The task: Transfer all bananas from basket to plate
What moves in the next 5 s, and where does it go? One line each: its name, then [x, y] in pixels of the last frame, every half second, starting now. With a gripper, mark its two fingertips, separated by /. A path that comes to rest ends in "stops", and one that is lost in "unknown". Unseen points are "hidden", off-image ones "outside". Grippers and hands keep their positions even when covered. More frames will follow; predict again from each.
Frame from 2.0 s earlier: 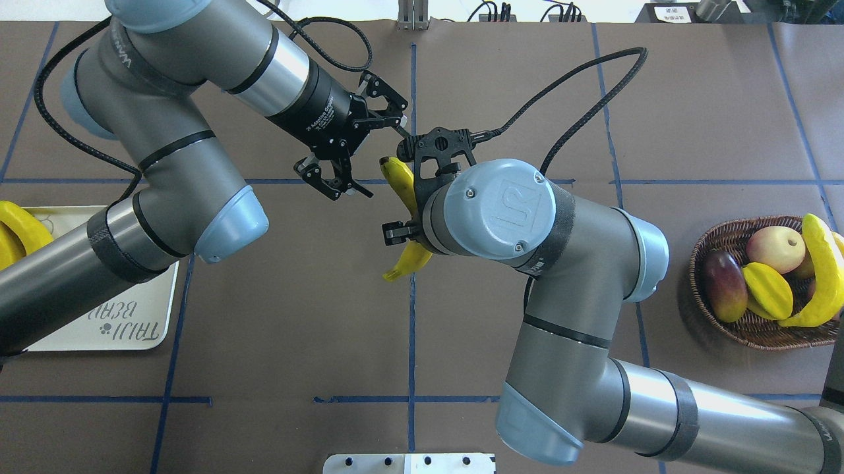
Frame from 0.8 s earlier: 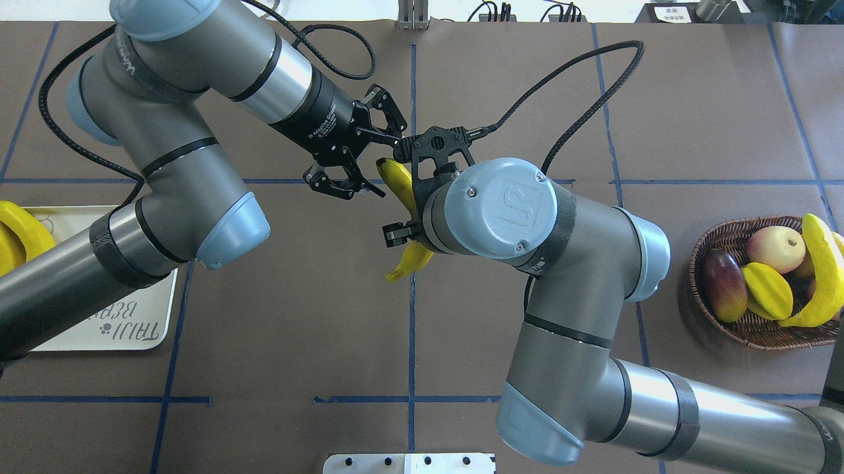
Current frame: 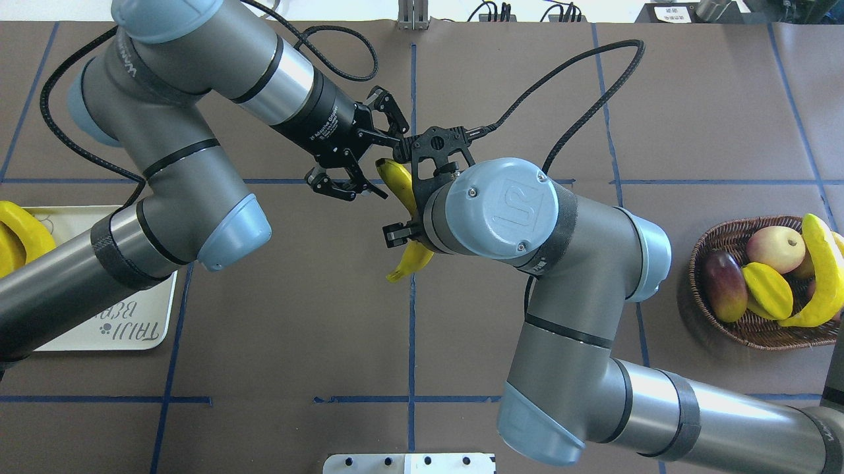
darker yellow banana: [414, 220] [414, 220] [413, 221] [409, 218] [349, 188] [256, 146] [155, 192] [82, 228] [62, 258] [67, 262] [88, 241]
robot's left gripper: [384, 194]/[410, 163] [388, 195]/[409, 169] [390, 193]/[406, 174] [387, 193]/[403, 175] [350, 154]/[365, 136] [227, 120]/[240, 102] [126, 166]/[139, 149] [46, 206]/[61, 191] [19, 242]/[35, 228] [14, 239]/[34, 220] outside/[29, 170]
robot's right gripper: [412, 231]/[433, 225] [412, 231]/[433, 225] [408, 231]/[435, 223] [393, 234]/[449, 219] [395, 234]/[452, 218] [422, 208]/[480, 197] [473, 166]/[532, 162] [502, 153]/[561, 148] [506, 154]/[565, 149] [507, 154]/[565, 149] [516, 147]/[574, 143]

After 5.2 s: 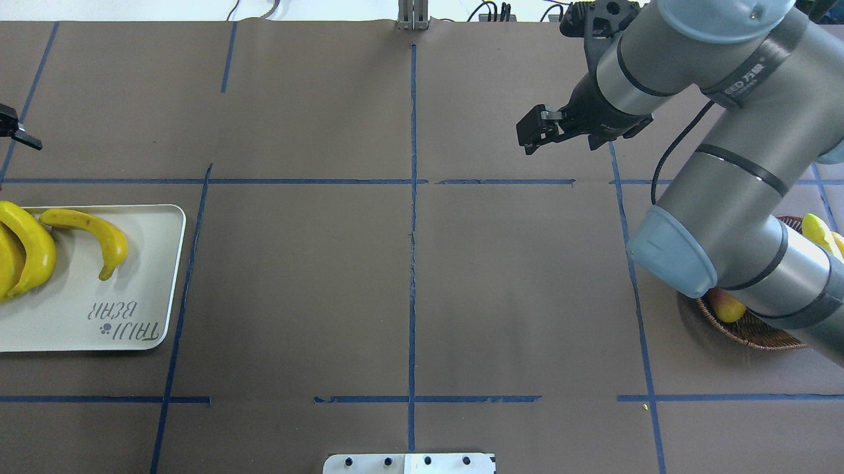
bright yellow banana: [822, 274] [822, 274] [822, 274] [822, 274] [822, 274] [822, 274] [822, 274] [823, 271] [820, 251] [750, 202] [670, 186]
robot's left gripper: outside/[39, 147] [63, 154]/[104, 122] [127, 179]/[170, 155] [133, 180]/[177, 156] [134, 179]/[178, 155] [133, 179]/[177, 156] [133, 180]/[177, 157] [133, 180]/[177, 157] [134, 180]/[178, 156] [147, 174]/[191, 150] [177, 168]/[221, 142]
robot's right gripper: [531, 151]/[589, 146] [625, 204]/[683, 193] [745, 250]/[806, 240] [794, 267]/outside [819, 279]/outside [814, 277]/outside [805, 285]/outside [808, 288]/[830, 286] [810, 271]/[831, 270] [737, 211]/[754, 209] [687, 193]/[702, 192]

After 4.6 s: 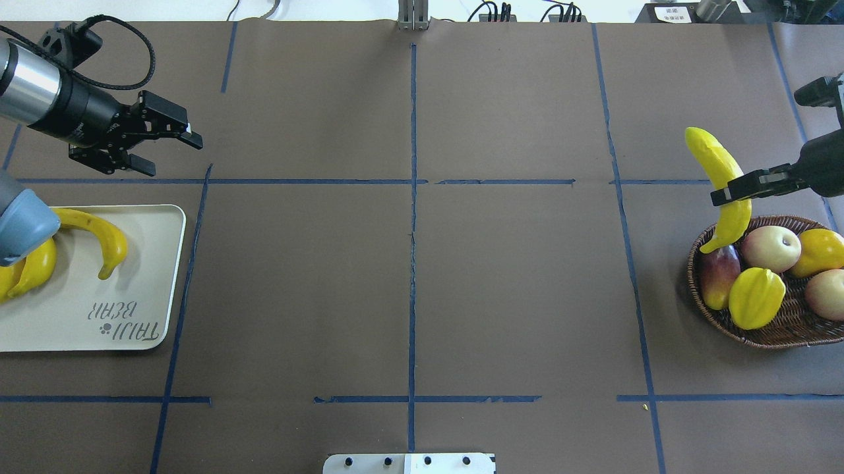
bright yellow banana: [727, 187] [648, 185] [573, 187] [506, 196] [439, 205] [385, 213] [383, 213] [382, 212] [357, 193] [255, 161] [179, 185]
robot's left gripper: [155, 171]/[199, 146] [190, 165]/[234, 139] [234, 153]/[279, 126] [280, 156]/[326, 118] [331, 173]/[376, 129] [354, 195]/[400, 153] [368, 197]/[405, 165] [383, 190]/[403, 173] [362, 170]/[380, 152] [254, 137]/[270, 118] [137, 152]/[151, 135]
robot's right gripper: [716, 201]/[733, 199] [664, 191]/[679, 189] [541, 193]/[558, 193] [440, 196]/[460, 199] [386, 215]/[408, 217] [371, 223]/[393, 225] [367, 222]/[390, 224] [360, 219]/[388, 222] [360, 198]/[415, 208] [422, 166]/[477, 181] [496, 152]/[552, 159]

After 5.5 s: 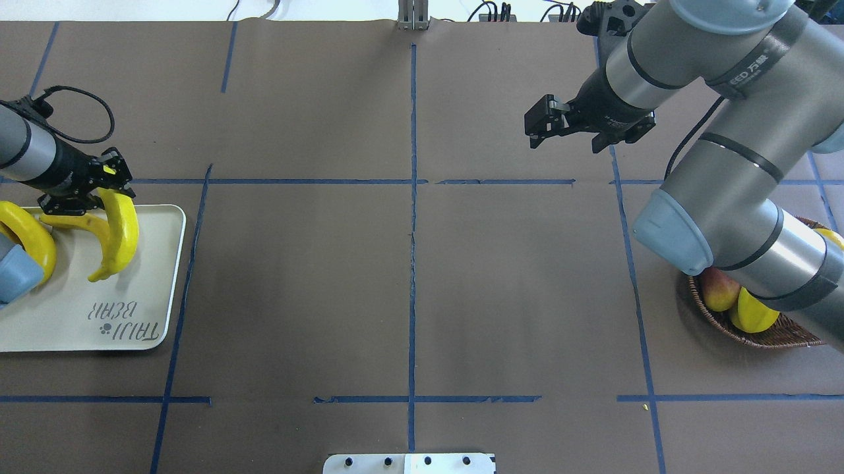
bright yellow banana: [120, 230] [137, 258] stops
robot's left gripper: [112, 207]/[130, 195] [113, 230]/[145, 212] [49, 215]/[101, 201] outside outside outside outside outside stops
robot's right gripper: [534, 144]/[590, 148] [542, 142]/[598, 145] [601, 136]/[658, 131] [735, 135]/[789, 116] outside outside stops

